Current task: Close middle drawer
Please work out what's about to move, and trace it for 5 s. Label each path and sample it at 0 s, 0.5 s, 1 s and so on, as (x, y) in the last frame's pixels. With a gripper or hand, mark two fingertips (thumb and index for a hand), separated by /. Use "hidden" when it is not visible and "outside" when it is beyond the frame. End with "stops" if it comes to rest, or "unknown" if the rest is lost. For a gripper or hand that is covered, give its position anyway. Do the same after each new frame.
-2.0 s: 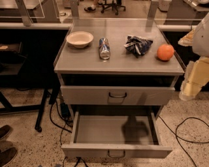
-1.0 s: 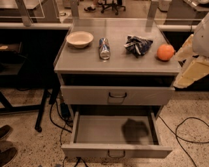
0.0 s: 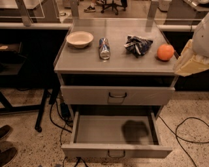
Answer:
robot gripper: (176, 72)/(174, 69) (179, 76)/(177, 73) (186, 88)/(185, 85) (184, 106)/(182, 103) (181, 124)/(179, 121) (177, 141)/(175, 138) (169, 157)/(167, 154) (167, 161)/(164, 158) (166, 162)/(164, 160) (161, 166)/(159, 166) (157, 166)/(154, 166)

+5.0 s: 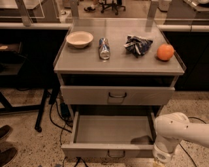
grey drawer with metal handle: (115, 132) (115, 132) (115, 132) (115, 132) (115, 131) (115, 129) (115, 127) (115, 124) stops
robot gripper: (157, 166)/(154, 166) (155, 166)/(153, 165) (153, 165)/(151, 163) (152, 163)/(149, 160) (151, 158)/(149, 156) (151, 152)/(148, 150) (150, 150)/(147, 148) (148, 137)/(145, 134) (150, 135)/(147, 133) (154, 143)/(151, 140) (158, 156)/(155, 153)

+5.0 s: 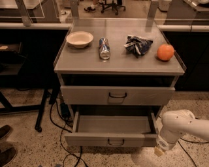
grey drawer with metal handle: (115, 123) (115, 123) (115, 121) (115, 119) (115, 115) (115, 114) (114, 111) (114, 109) stops
robot gripper: (158, 156)/(155, 153) (155, 152)/(152, 149) (151, 147)/(148, 144) (147, 141)/(144, 139) (144, 135)/(142, 132) (144, 134)/(142, 131) (145, 129)/(143, 127) (148, 125)/(145, 122) (148, 123)/(146, 121) (148, 126)/(145, 124) (148, 126)/(146, 123)
human hand: outside outside outside outside outside (1, 119)/(0, 127) (1, 118)/(1, 127) outside (1, 133)/(2, 137) (2, 126)/(4, 130) (3, 120)/(6, 125)

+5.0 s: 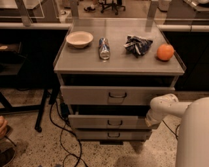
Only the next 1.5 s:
robot gripper: (148, 126)/(146, 123) (148, 123)/(145, 120) (148, 121)/(146, 118) (156, 127)/(154, 125)

